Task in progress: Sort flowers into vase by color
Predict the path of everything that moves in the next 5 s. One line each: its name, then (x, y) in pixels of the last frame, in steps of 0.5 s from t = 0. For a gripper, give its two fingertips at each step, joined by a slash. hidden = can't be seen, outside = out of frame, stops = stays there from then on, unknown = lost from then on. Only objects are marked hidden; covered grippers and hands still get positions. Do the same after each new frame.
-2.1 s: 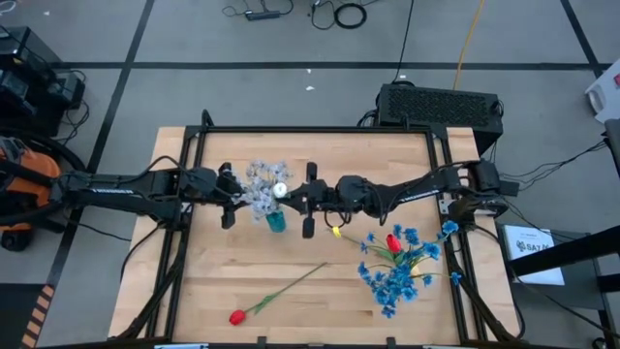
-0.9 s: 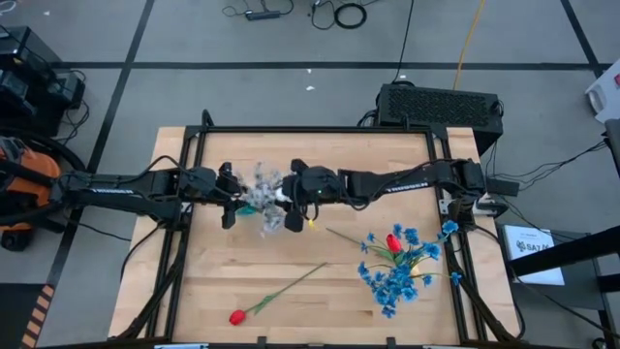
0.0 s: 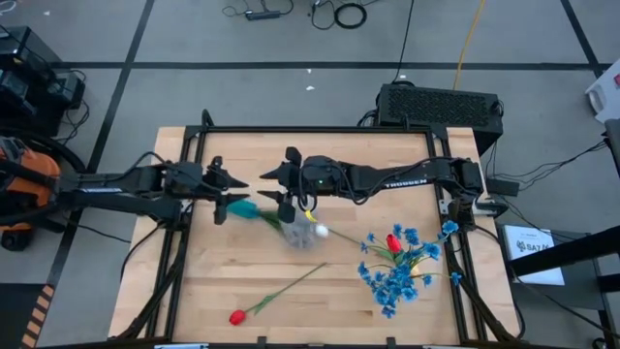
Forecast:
teal vase with pale blue flowers: (278, 221) (279, 222) (279, 222) (279, 222) (279, 222) (279, 222) (279, 222) (280, 221) (286, 212) (295, 178) (272, 153)
white tulip: (291, 220) (291, 220) (291, 220) (291, 220) (291, 220) (291, 220) (291, 220) (291, 219) (297, 210) (306, 171) (277, 145)
robot's left gripper: (248, 186)/(249, 195) (235, 192)/(236, 201) (236, 201)/(235, 209) (239, 204)/(239, 213) (239, 185)/(240, 208) (242, 192)/(241, 211) (244, 200)/(237, 217) (243, 203)/(239, 217) (249, 202)/(247, 216) (263, 186)/(266, 201) (268, 173)/(274, 185)
robot's right gripper: (258, 191)/(260, 178) (277, 187)/(279, 174) (321, 187)/(324, 176) (330, 190)/(333, 179) (330, 190)/(333, 179) (328, 190)/(331, 179) (326, 189)/(329, 178) (326, 189)/(329, 178) (326, 189)/(329, 178) (329, 186)/(333, 174) (362, 153)/(367, 141)

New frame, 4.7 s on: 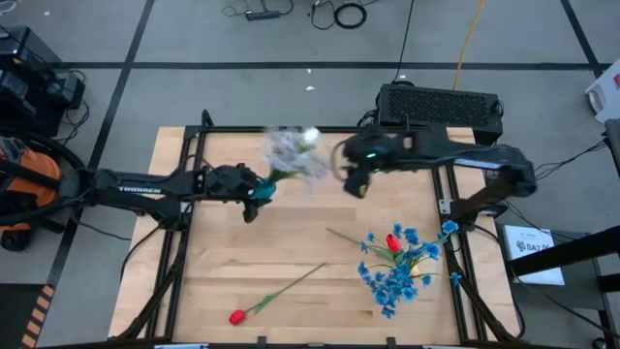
teal vase with pale blue flowers: (288, 162) (259, 144) (267, 150) (272, 158) stops
white tulip: (294, 156) (263, 136) (273, 143) (277, 151) stops
robot's left gripper: (268, 186)/(272, 199) (264, 169)/(272, 182) (272, 172)/(280, 184) (280, 176)/(288, 188) stops
robot's right gripper: (341, 169)/(345, 157) (366, 151)/(372, 139) (360, 154)/(366, 142) (361, 156)/(366, 144) stops

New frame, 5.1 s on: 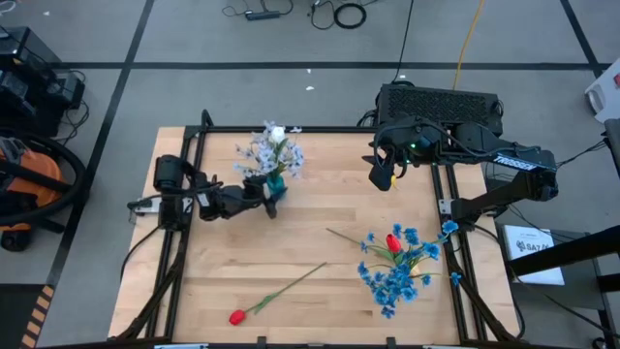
robot's left gripper: (280, 176)/(288, 189) (277, 170)/(286, 183) (270, 168)/(278, 181) (269, 190)/(272, 206) (271, 213)/(270, 229) (276, 219)/(274, 235) (283, 243)/(282, 254) (267, 261)/(262, 267) (268, 259)/(264, 265) (259, 276)/(254, 282) (263, 292)/(257, 293)
robot's right gripper: (363, 158)/(369, 146) (363, 158)/(369, 146) (363, 158)/(369, 146) (364, 155)/(370, 144) (382, 161)/(389, 153) (393, 177)/(397, 172) (401, 183)/(404, 181) stops

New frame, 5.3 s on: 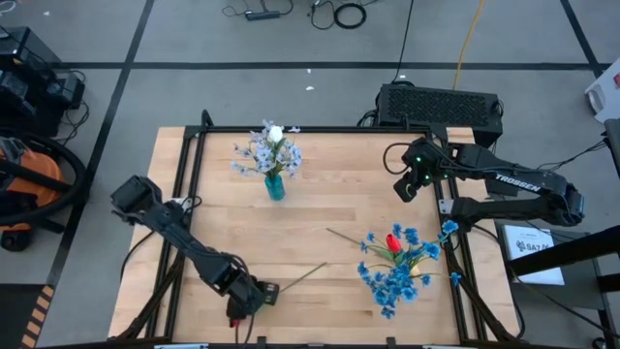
red tulip: (268, 300) (268, 300) (269, 296) (272, 274) (283, 255) (302, 241) (301, 235) (297, 233) (295, 237) (295, 237) (310, 237)
robot's left gripper: (266, 297)/(260, 295) (270, 306)/(265, 303) (268, 294)/(264, 293) (270, 282)/(270, 283) (282, 254)/(282, 254) (306, 245)/(306, 246) (304, 226)/(304, 226) (300, 222)/(307, 226) (295, 235)/(301, 242) (293, 236)/(295, 238) (312, 242)/(312, 242)

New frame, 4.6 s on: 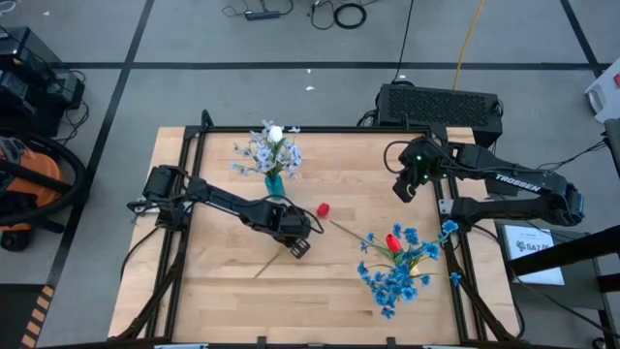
red tulip: (295, 238) (315, 237) (335, 245) (356, 257) (379, 268) (370, 285) (378, 326) (395, 312) (412, 290) (417, 286) (417, 278)
robot's left gripper: (295, 239)/(295, 240) (317, 238)/(317, 239) (323, 241)/(323, 242) (344, 241)/(344, 241) (388, 262)/(388, 262) (381, 291)/(381, 291) (386, 341)/(386, 341) (405, 317)/(405, 317) (417, 292)/(417, 292) (417, 292)/(417, 292) (417, 281)/(417, 287)
robot's right gripper: (396, 179)/(399, 176) (400, 182)/(404, 179) (422, 188)/(424, 186) (424, 188)/(425, 187) (430, 189)/(431, 188) stops

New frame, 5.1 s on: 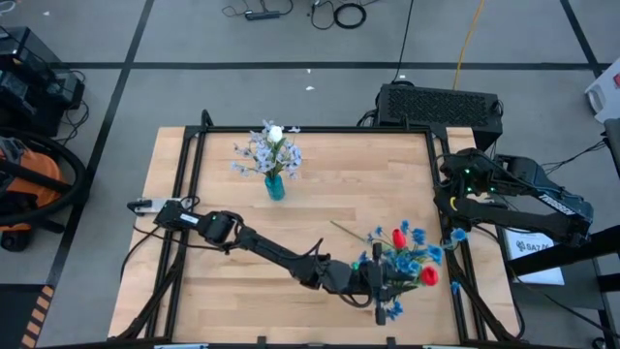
red tulip: (417, 277) (410, 281) (413, 283) (418, 286) stops
vase with bright blue flowers and red tulip: (406, 269) (408, 269) (414, 270) (420, 273) stops
robot's left gripper: (417, 280)/(417, 287) (416, 279)/(417, 291) (412, 275)/(414, 288) (405, 271)/(407, 283) (391, 267)/(393, 279) (354, 249)/(354, 261) (332, 249)/(332, 259) (348, 229)/(350, 238) (376, 230)/(374, 239) (369, 236)/(364, 243) (363, 236)/(359, 243)
robot's right gripper: (433, 189)/(434, 188) (433, 189)/(434, 188) (433, 190)/(434, 188) (433, 190)/(434, 189) (430, 189)/(431, 188) (426, 183)/(427, 183) (427, 183)/(428, 183) (425, 183)/(426, 182) stops

